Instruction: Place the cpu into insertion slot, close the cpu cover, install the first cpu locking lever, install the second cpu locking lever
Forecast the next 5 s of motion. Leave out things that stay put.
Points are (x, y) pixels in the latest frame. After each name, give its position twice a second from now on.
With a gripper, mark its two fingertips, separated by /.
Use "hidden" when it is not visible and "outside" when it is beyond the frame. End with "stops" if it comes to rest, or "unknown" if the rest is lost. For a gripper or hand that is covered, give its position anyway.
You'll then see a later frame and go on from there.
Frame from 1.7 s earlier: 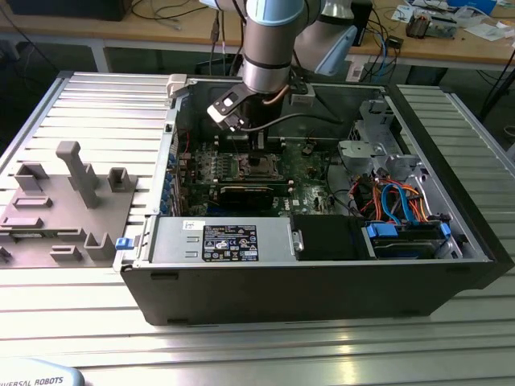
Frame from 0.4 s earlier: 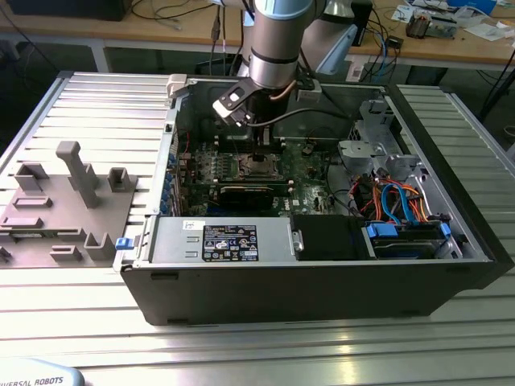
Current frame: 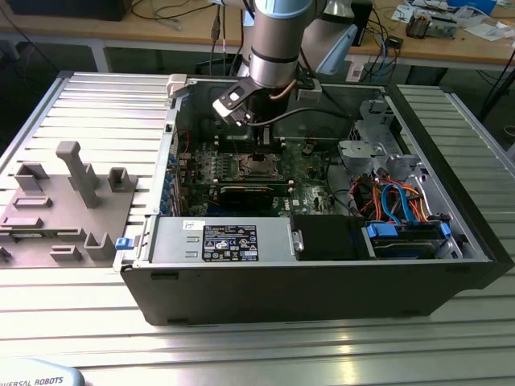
gripper: (257, 160)/(257, 159) (257, 159)/(257, 159) (257, 159)/(257, 159) (257, 159)/(257, 158) (258, 157)/(258, 157) (258, 155)/(258, 155) (258, 154)/(258, 154) (258, 152)/(258, 151) stops

